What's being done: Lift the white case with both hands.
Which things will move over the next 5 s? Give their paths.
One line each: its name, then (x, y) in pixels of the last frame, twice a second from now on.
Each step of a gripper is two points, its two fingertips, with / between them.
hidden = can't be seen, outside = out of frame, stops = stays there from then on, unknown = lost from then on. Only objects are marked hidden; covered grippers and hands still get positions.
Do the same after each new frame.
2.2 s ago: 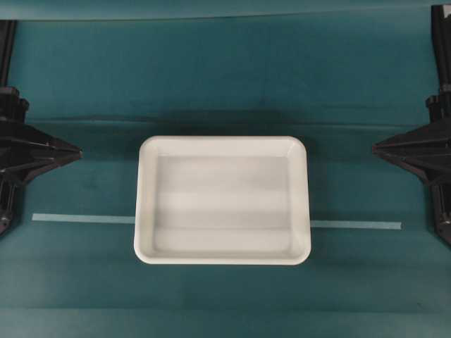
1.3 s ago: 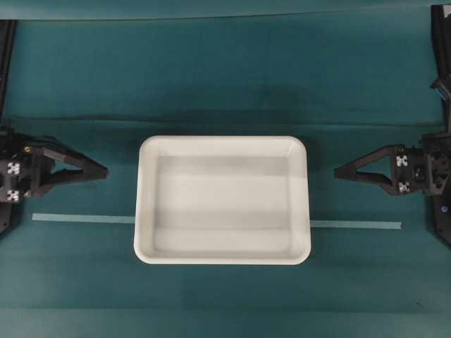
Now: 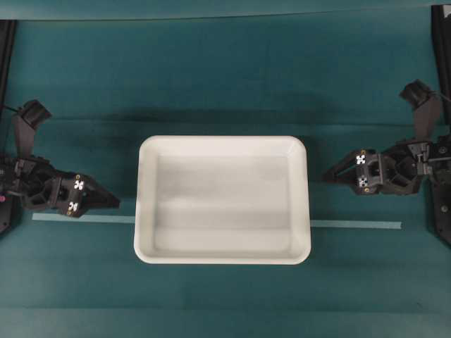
white rectangular case: (223, 200) (223, 200) (223, 200) (223, 200) (223, 200) (223, 200) (222, 201) (222, 199) (224, 196) (226, 189) (227, 181)
robot's left gripper: (109, 198)/(128, 204) (121, 190)/(137, 195) (135, 190)/(151, 195) (142, 189)/(157, 194) (143, 189)/(159, 195) (143, 191)/(156, 196) (150, 194)/(153, 195) (149, 193)/(152, 195) (151, 188)/(154, 188) (148, 182)/(151, 182) (141, 172)/(144, 172)
robot's right gripper: (317, 177)/(340, 176) (313, 186)/(333, 186) (302, 191)/(320, 192) (290, 193)/(309, 195) (287, 194)/(306, 195) (296, 193)/(307, 195) (296, 194)/(300, 195) (295, 194)/(300, 196) (297, 191)/(301, 192) (304, 185)/(308, 187) (313, 174)/(316, 176)

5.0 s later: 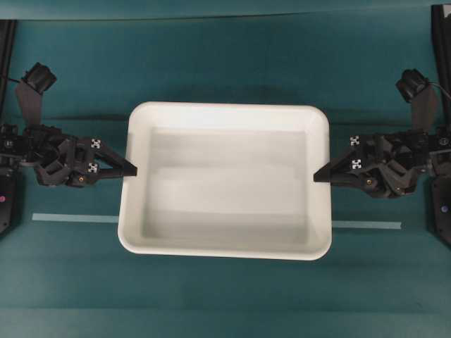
white rectangular case: (227, 181) (230, 172) (238, 155) (245, 139) (247, 131) (243, 147) (239, 164) (233, 180) (227, 189) (224, 196) (224, 201)
robot's left gripper: (141, 172)/(144, 172) (138, 161)/(140, 160) (131, 142)/(132, 141) (126, 126)/(126, 124) (118, 109)/(118, 106) (121, 112)/(121, 109) (138, 151)/(140, 150) (139, 173)/(142, 172) (136, 184)/(139, 183) (135, 191)/(138, 191) (135, 194)/(139, 193)
robot's right gripper: (313, 174)/(316, 176) (322, 171)/(325, 174) (342, 155)/(345, 159) (368, 131)/(369, 136) (382, 117)/(381, 123) (380, 117)/(380, 122) (342, 163)/(345, 165) (326, 179)/(330, 180) (314, 190)/(319, 191) (308, 196)/(314, 196) (308, 200)/(314, 200)

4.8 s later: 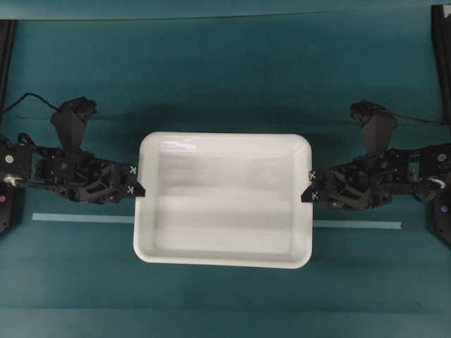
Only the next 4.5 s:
white rectangular case: (224, 200) (224, 201) (226, 202) (219, 202) (215, 201) stops
robot's left gripper: (136, 193)/(139, 193) (137, 193)/(140, 193) (129, 193)/(151, 191) (117, 191)/(147, 190) (120, 168)/(140, 176) (116, 139)/(120, 164) (93, 117)/(88, 158) (54, 100)/(45, 153) (38, 93)/(27, 149) (38, 93)/(27, 149)
robot's right gripper: (308, 199)/(313, 199) (308, 200)/(314, 200) (302, 201)/(331, 201) (301, 198)/(333, 197) (313, 180)/(339, 167) (342, 163)/(354, 129) (381, 157)/(386, 108) (406, 152)/(409, 101) (424, 150)/(426, 97) (424, 150)/(426, 97)

